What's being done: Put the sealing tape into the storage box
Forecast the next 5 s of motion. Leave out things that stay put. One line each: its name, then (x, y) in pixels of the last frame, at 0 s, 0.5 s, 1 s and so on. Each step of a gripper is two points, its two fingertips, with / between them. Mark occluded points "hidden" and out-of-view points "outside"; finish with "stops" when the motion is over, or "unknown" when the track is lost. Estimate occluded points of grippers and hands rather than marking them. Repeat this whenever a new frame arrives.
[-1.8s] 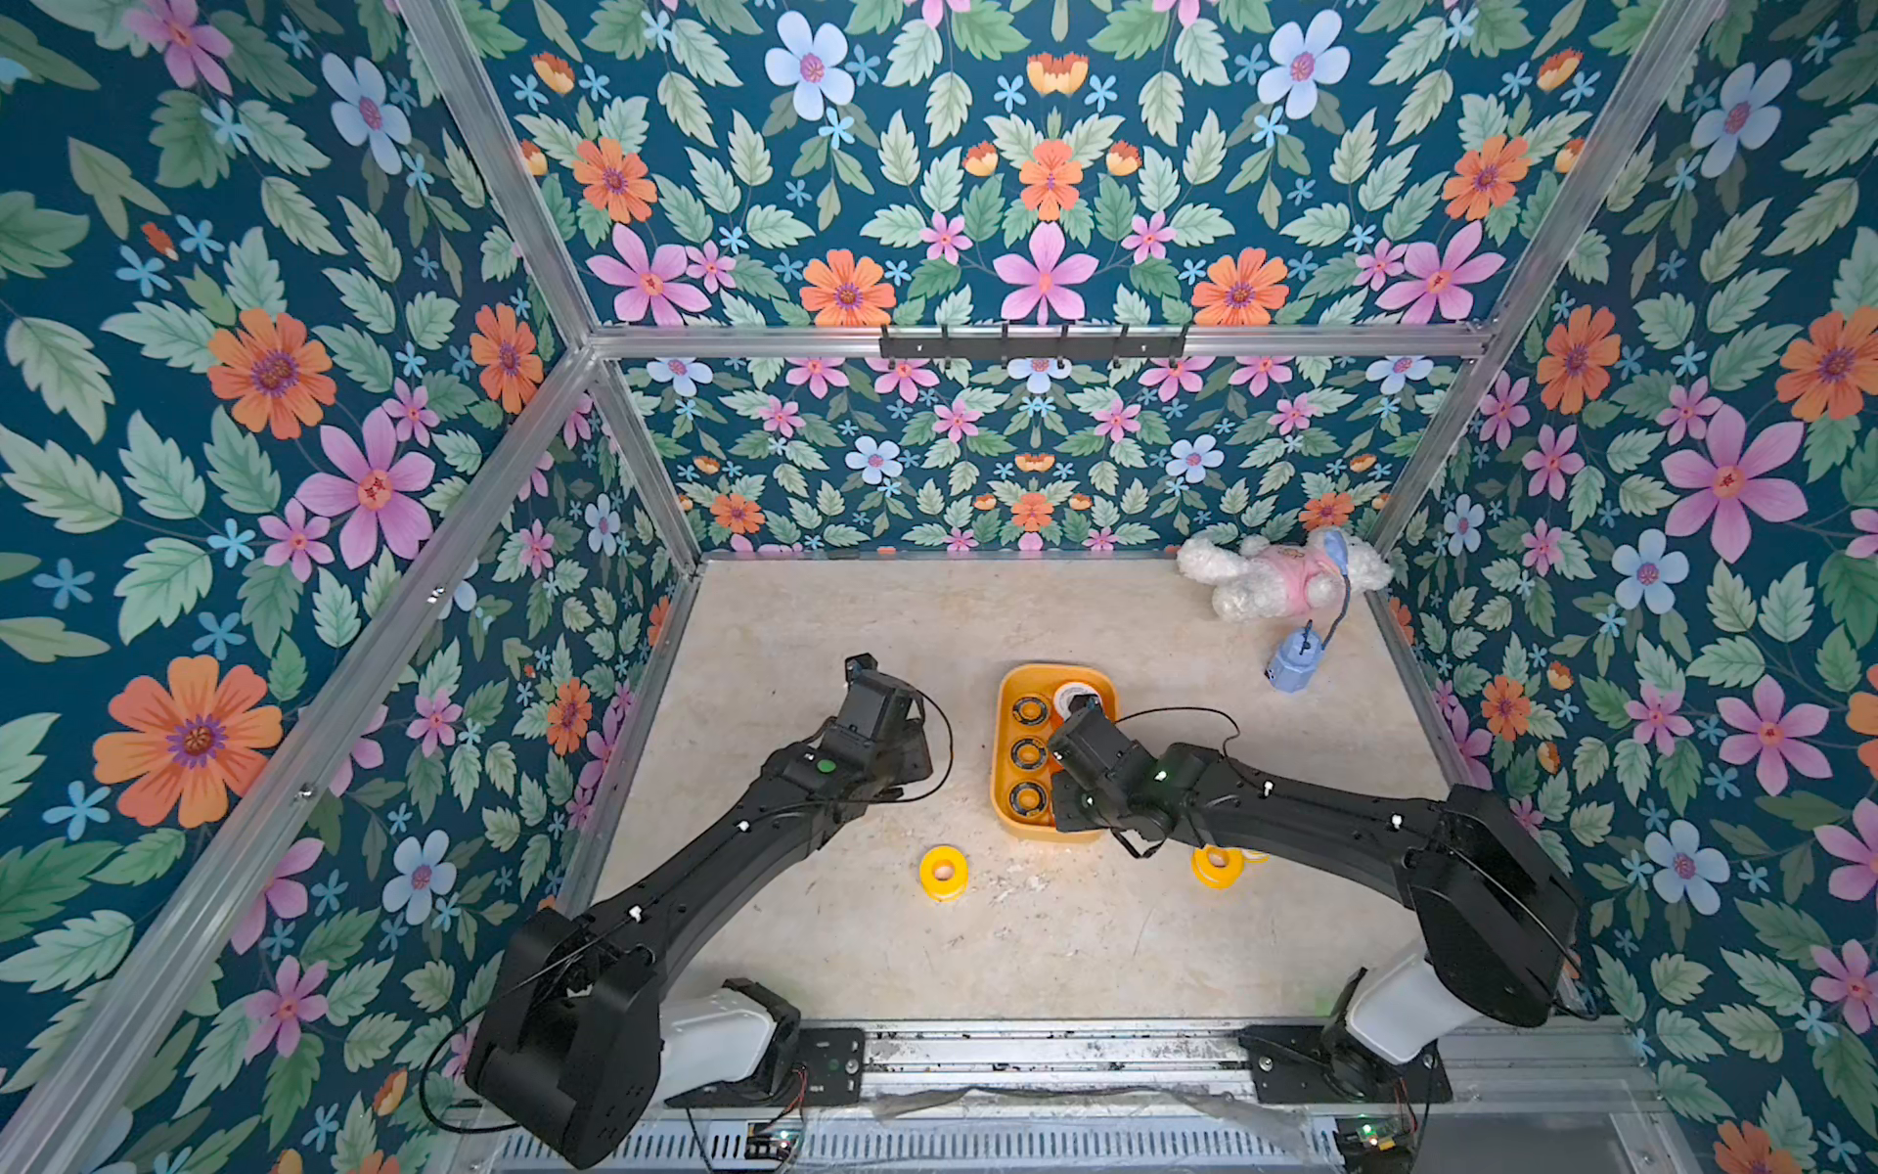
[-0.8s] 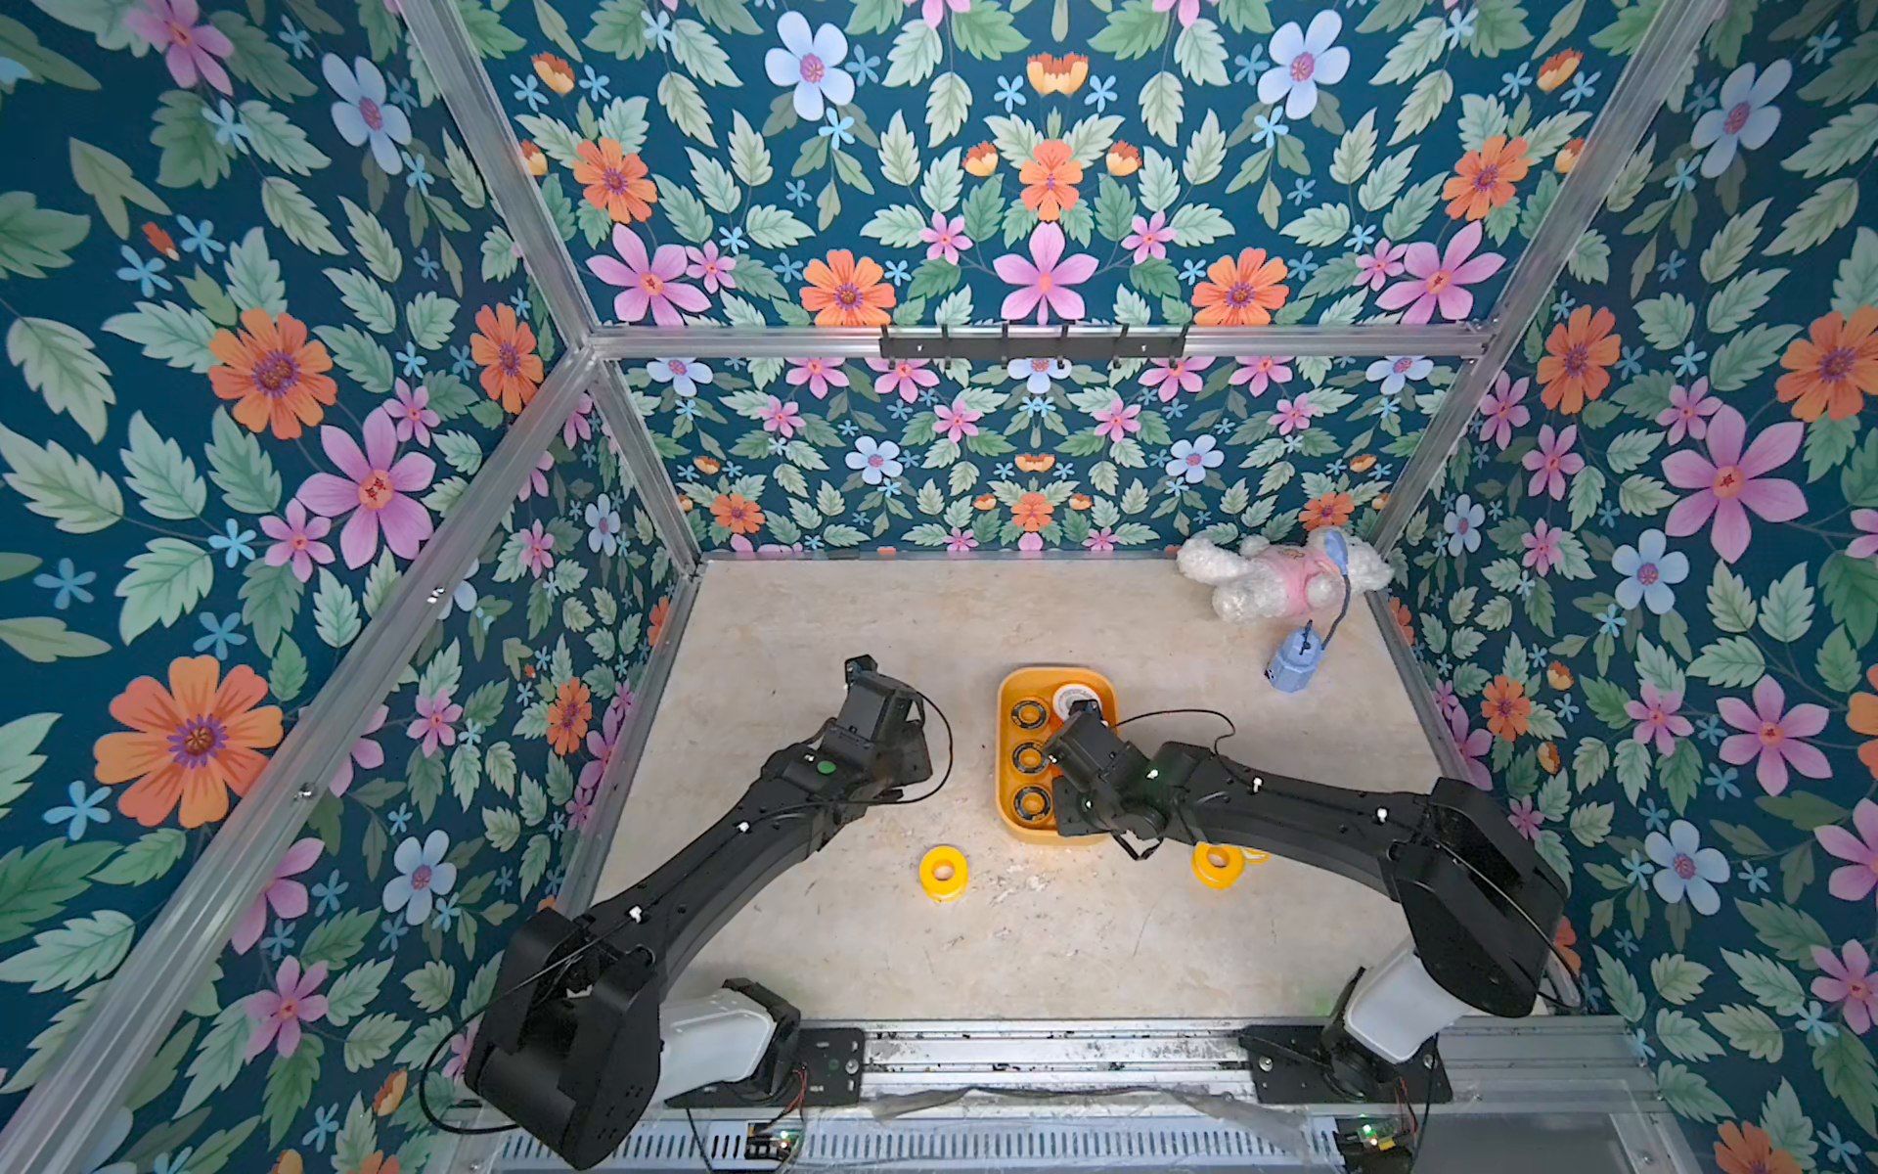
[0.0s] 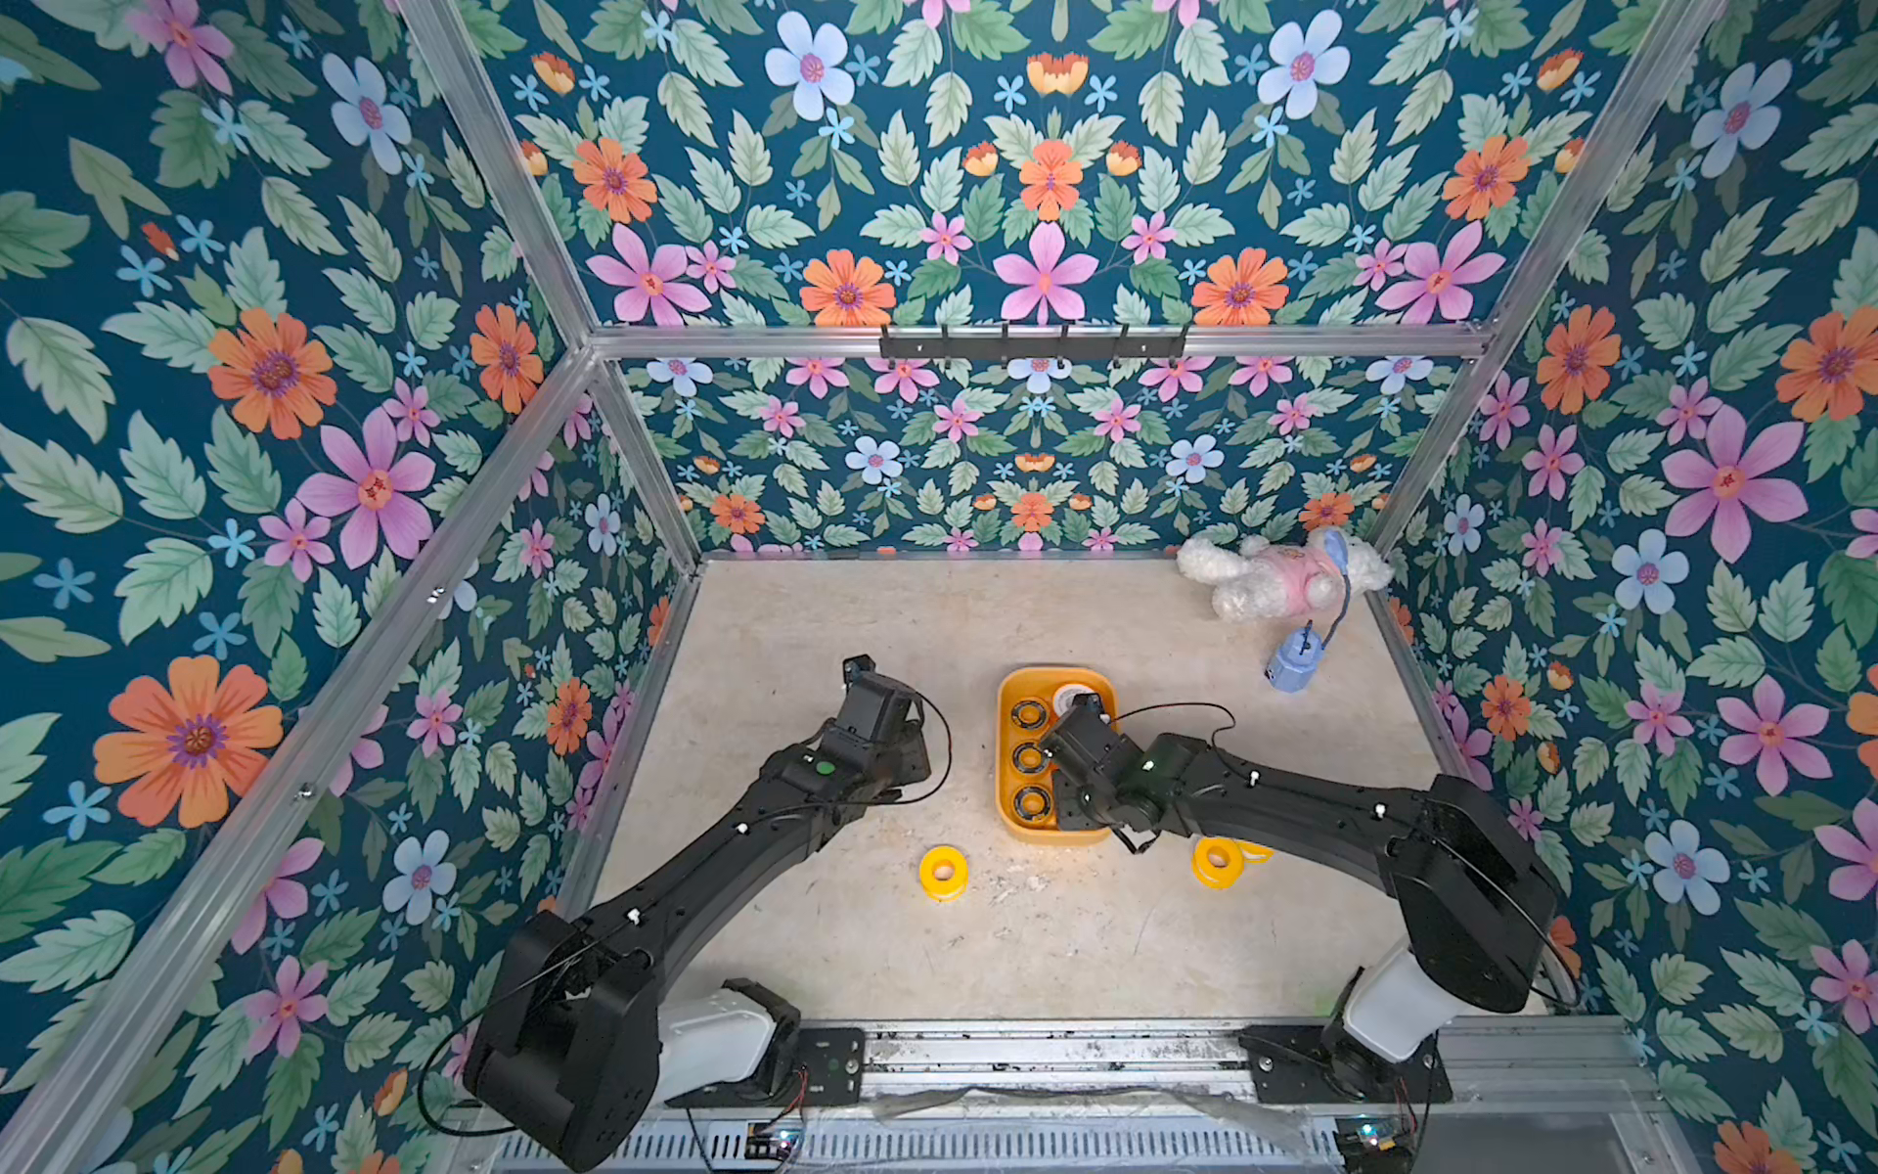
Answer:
yellow sealing tape roll: (942, 869) (942, 869) (942, 869) (942, 869) (942, 869) hidden hidden hidden hidden hidden (1024, 699)
left gripper: (883, 757)/(924, 775) (880, 757)/(921, 775) (874, 788)/(917, 806) (882, 834)/(926, 849) (921, 854)/(957, 880) (933, 854)/(965, 889) (933, 854)/(962, 886) (945, 819)/(979, 852) (977, 719)/(1015, 740) (1004, 681)/(1048, 696) (1004, 693)/(1048, 704)
right gripper: (1062, 822)/(1094, 775) (1059, 816)/(1092, 769) (1101, 790)/(1116, 743) (1140, 777)/(1147, 734) (1144, 781)/(1153, 740) (1141, 784)/(1150, 743) (1141, 784)/(1150, 743) (1136, 782)/(1144, 744) (1121, 775)/(1130, 734) stops

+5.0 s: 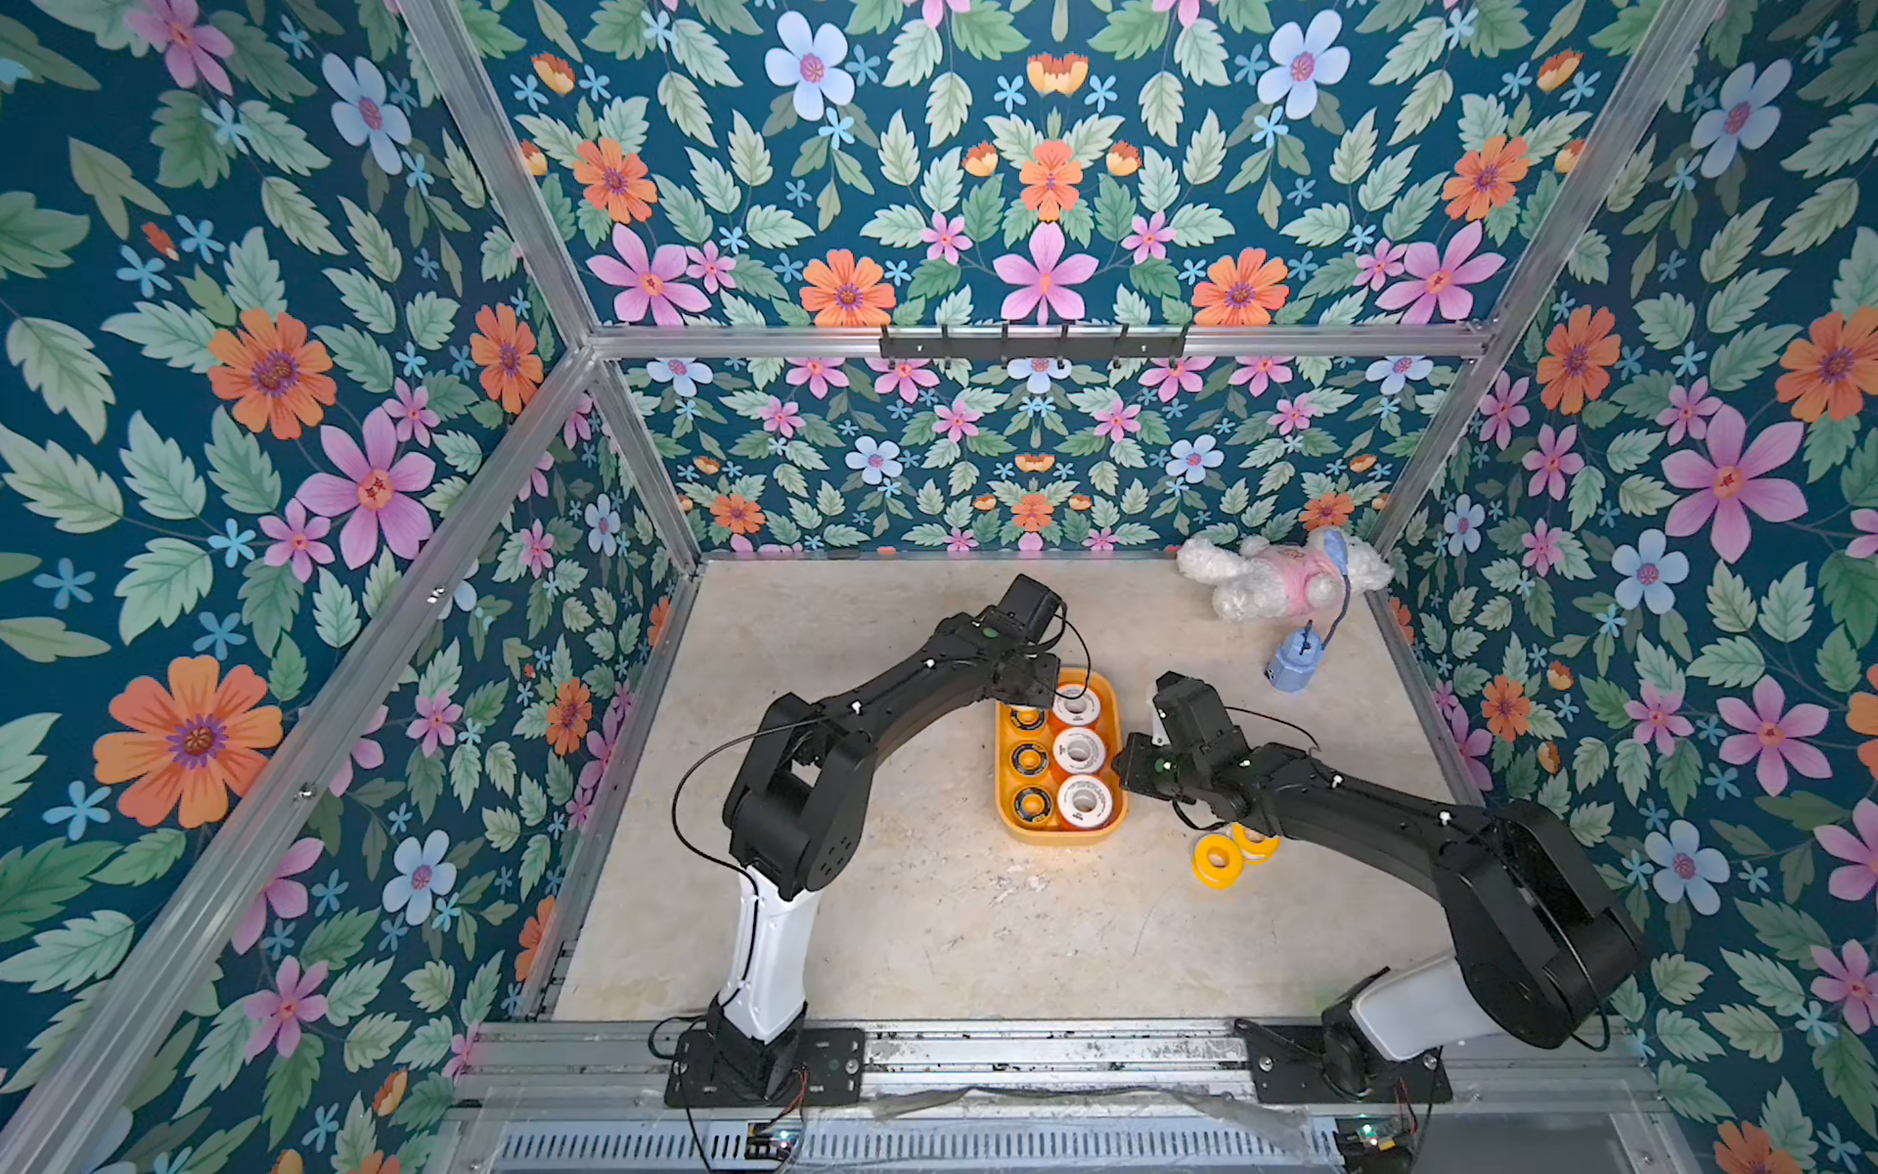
yellow sealing tape roll: (1218, 860) (1218, 860) (1218, 860) (1218, 860) (1218, 860) (1218, 860) (1218, 860) (1216, 860) (1202, 849) (1157, 811) (1085, 763)
left gripper: (1004, 693)/(1048, 704) (1001, 701)/(1048, 713) (998, 701)/(1051, 713) (998, 678)/(1051, 693) (948, 711)/(996, 728) (916, 736)/(960, 753) (911, 744)/(955, 762) stops
right gripper: (1118, 778)/(1127, 737) (1115, 778)/(1124, 740) (1115, 778)/(1124, 740) (1130, 775)/(1138, 734) (1172, 815)/(1192, 776) (1195, 845)/(1226, 811) (1191, 860)/(1234, 835) (1190, 866)/(1237, 847) (1180, 853)/(1223, 834) (1142, 815)/(1169, 788) (1077, 767)/(1096, 737)

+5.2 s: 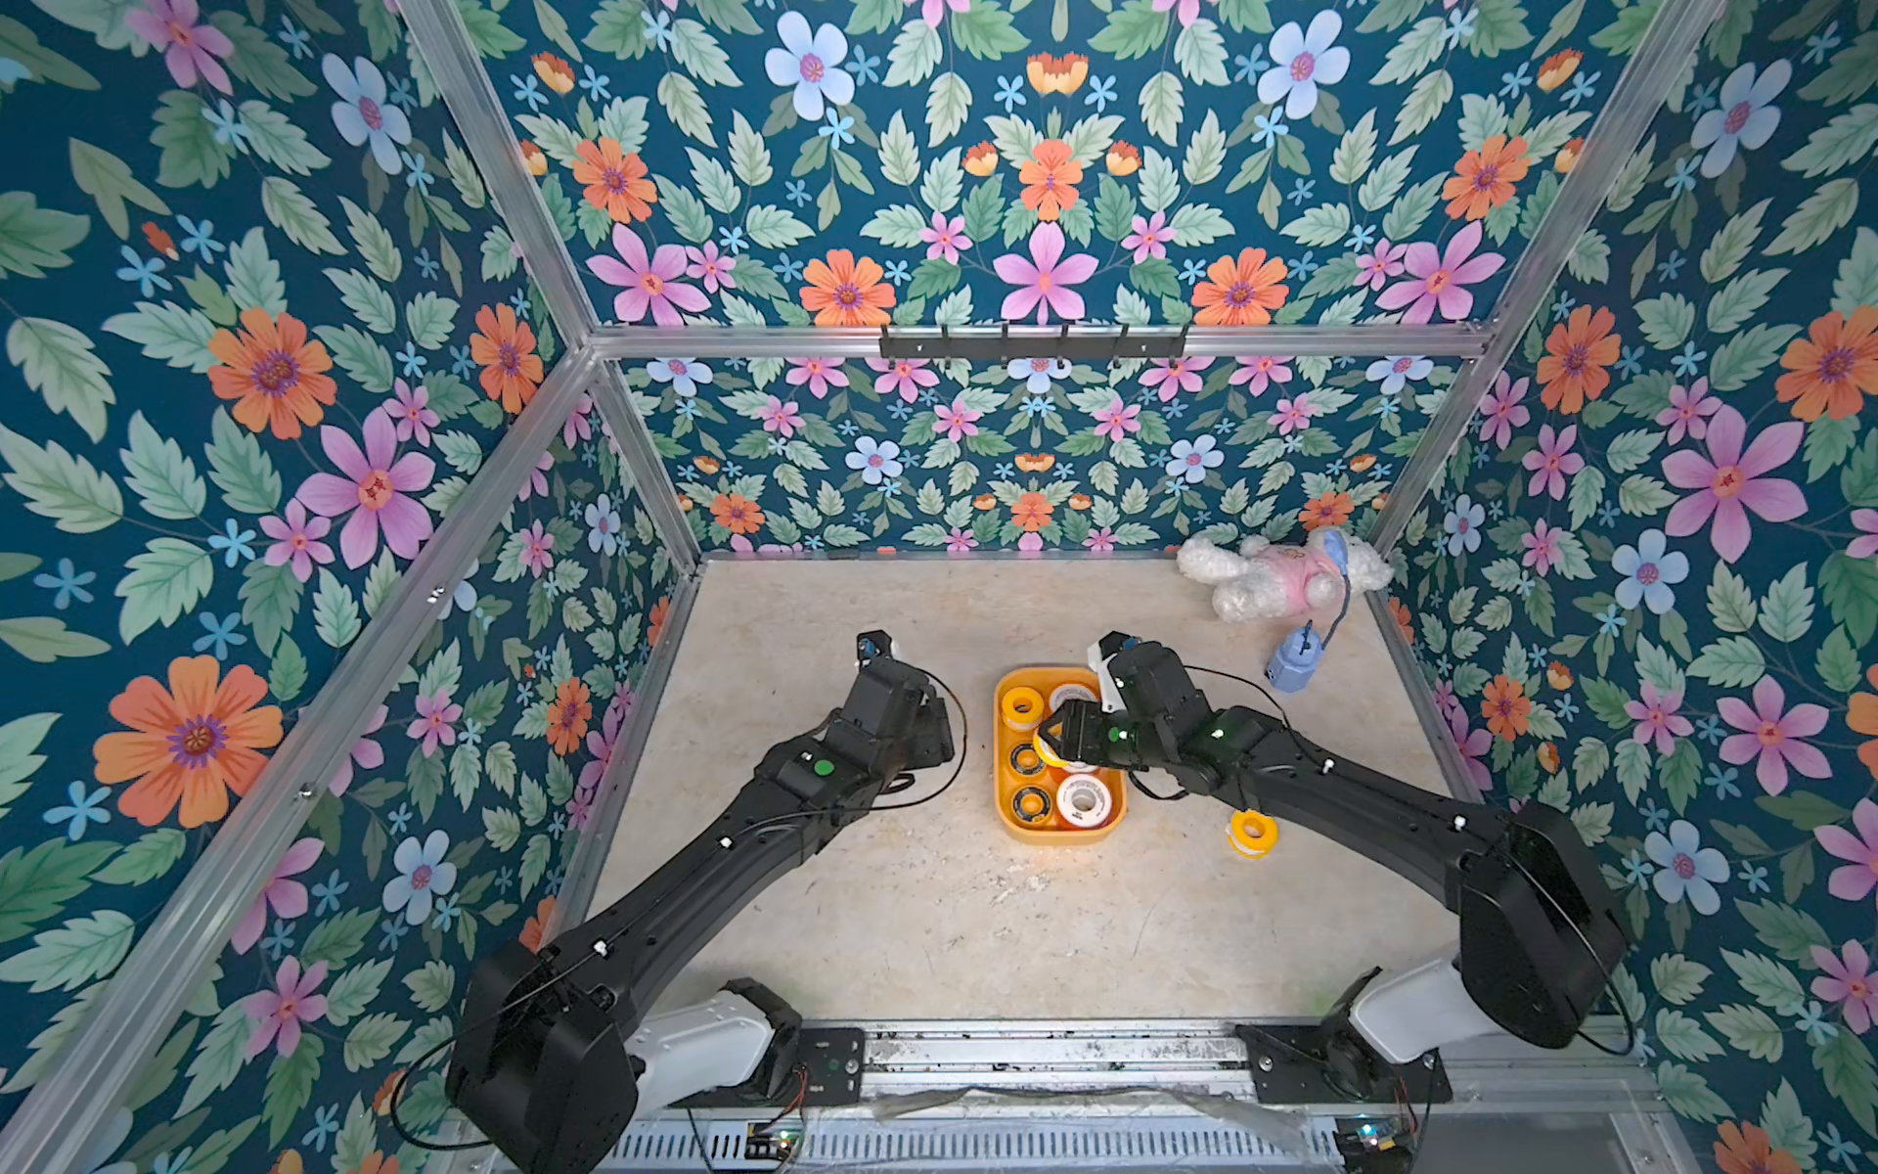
right gripper: (1048, 748)/(1068, 719) (1010, 753)/(1042, 729) (1012, 761)/(1042, 735) (1011, 763)/(1042, 739) (1008, 759)/(1046, 735) (1065, 765)/(1095, 734) (1162, 780)/(1183, 741) (1205, 818)/(1236, 782) (1213, 834)/(1254, 804) stops

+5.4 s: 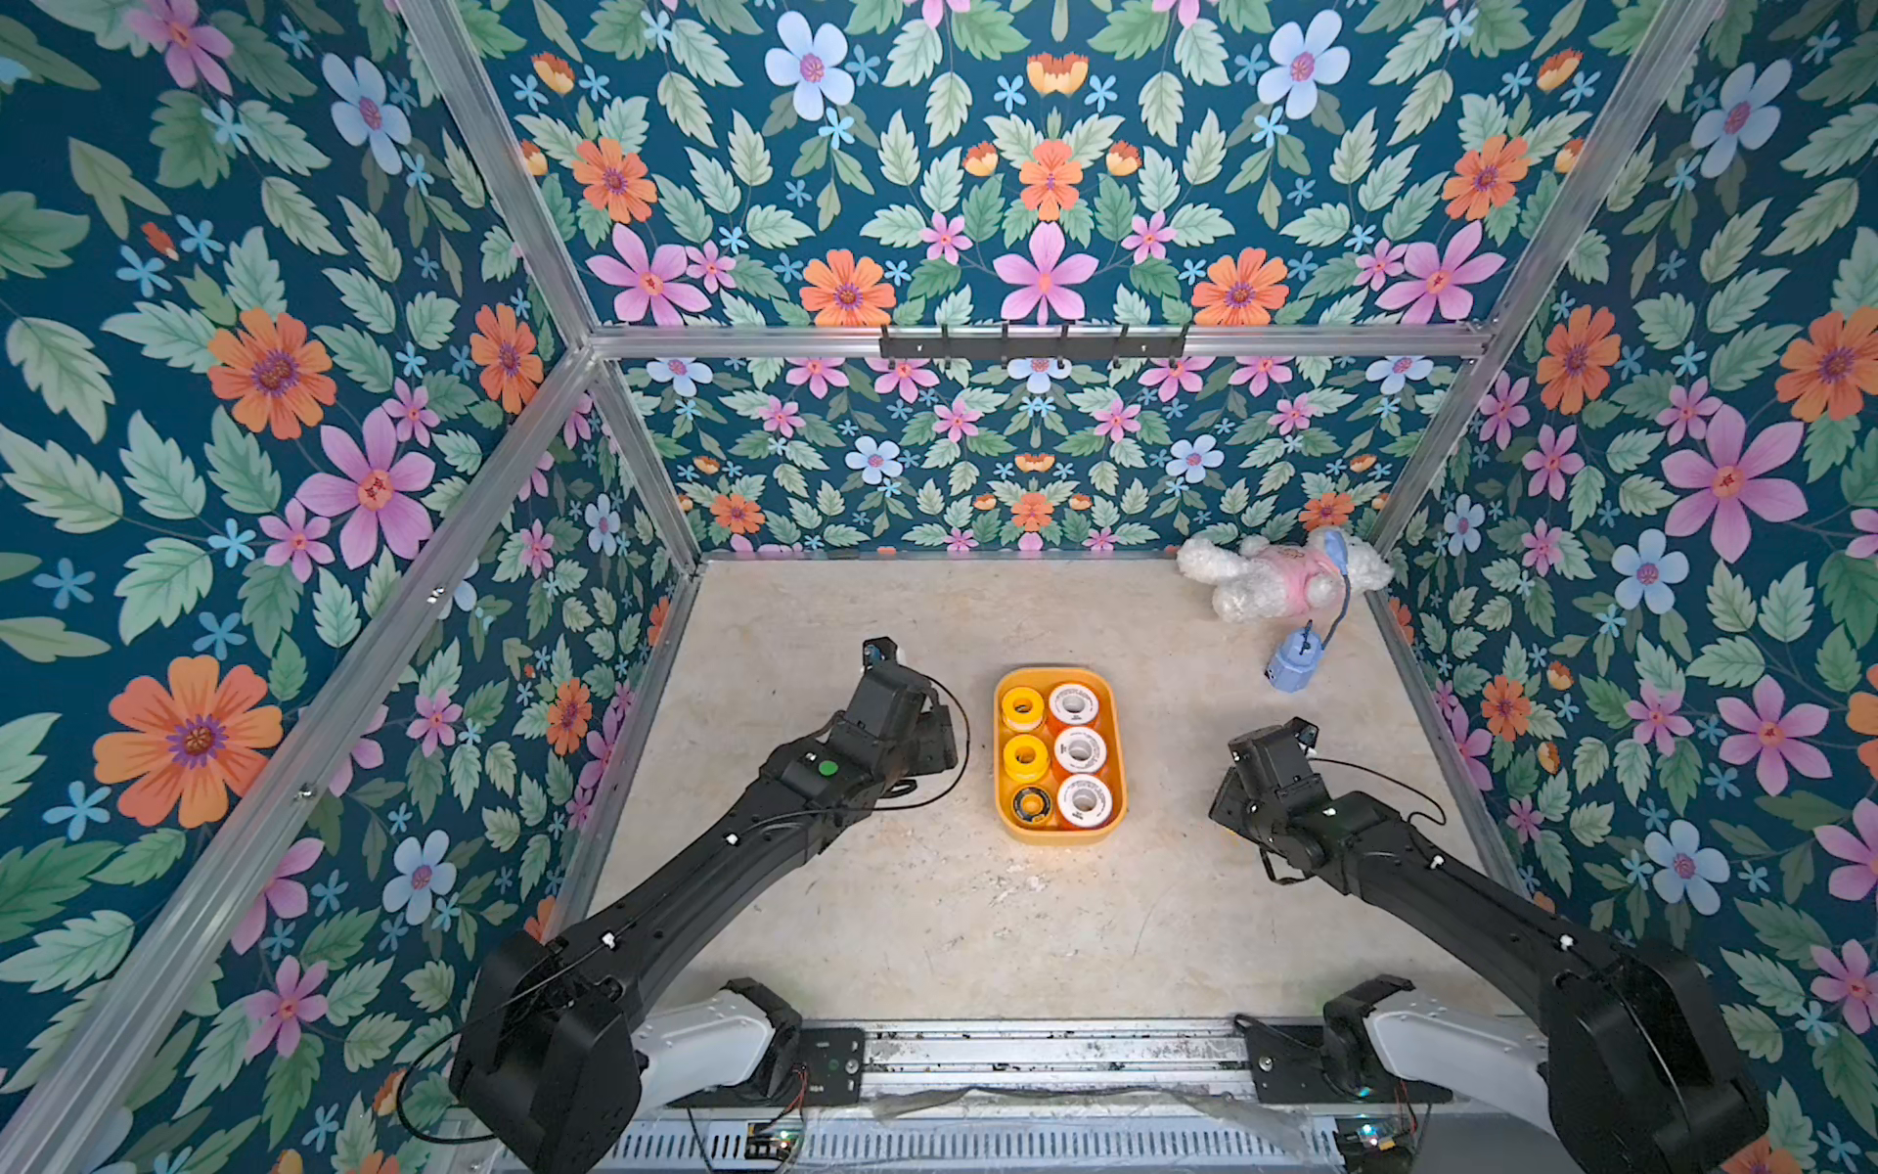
yellow sealing tape roll: hidden (1159, 772) (1065, 763) (1021, 778) (1024, 795) stops
left gripper: (910, 751)/(954, 769) (910, 748)/(954, 766) (910, 748)/(954, 766) (910, 748)/(954, 766) (919, 748)/(959, 769) (983, 734)/(989, 766) (986, 738)/(992, 770) (988, 742)/(994, 774) (966, 733)/(982, 762) (935, 720)/(964, 744) (844, 699)/(910, 711)
right gripper: (1215, 822)/(1253, 798) (1156, 784)/(1168, 751) (1062, 775)/(1074, 743) (1009, 787)/(1033, 757) (1012, 807)/(1036, 778) (1015, 816)/(1039, 787) (1018, 813)/(1037, 779) (1020, 811)/(1036, 771) (1098, 790)/(1111, 745) (1202, 762)/(1214, 712) (1259, 762)/(1289, 708)

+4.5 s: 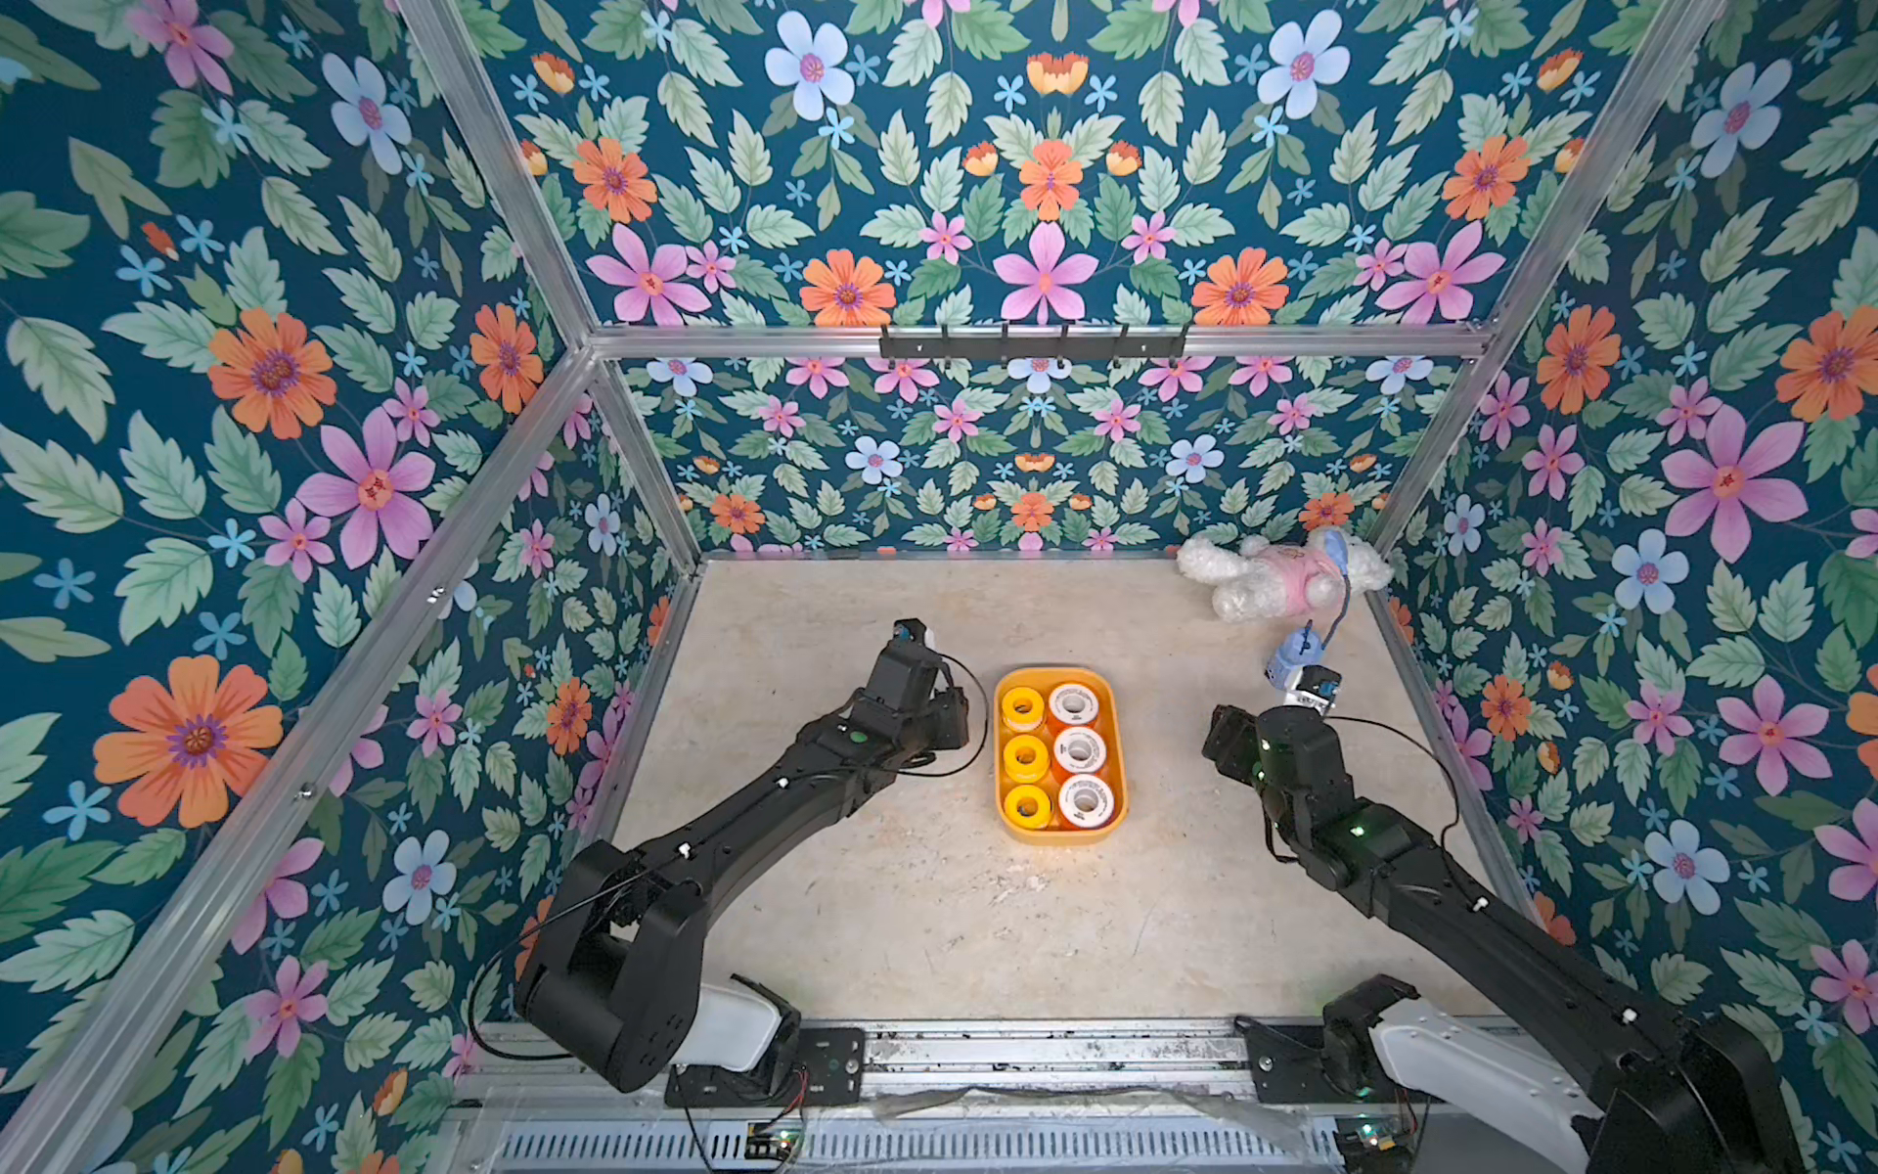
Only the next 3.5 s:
left gripper: (933, 719)/(962, 743) (838, 697)/(906, 708) (772, 702)/(860, 704) (739, 696)/(836, 681) (725, 693)/(830, 675) (722, 713)/(825, 696) stops
right gripper: (1209, 760)/(1221, 710) (1263, 763)/(1294, 708) (1285, 765)/(1328, 717) (1279, 760)/(1318, 704) (1285, 760)/(1320, 701) (1276, 760)/(1306, 701) stops

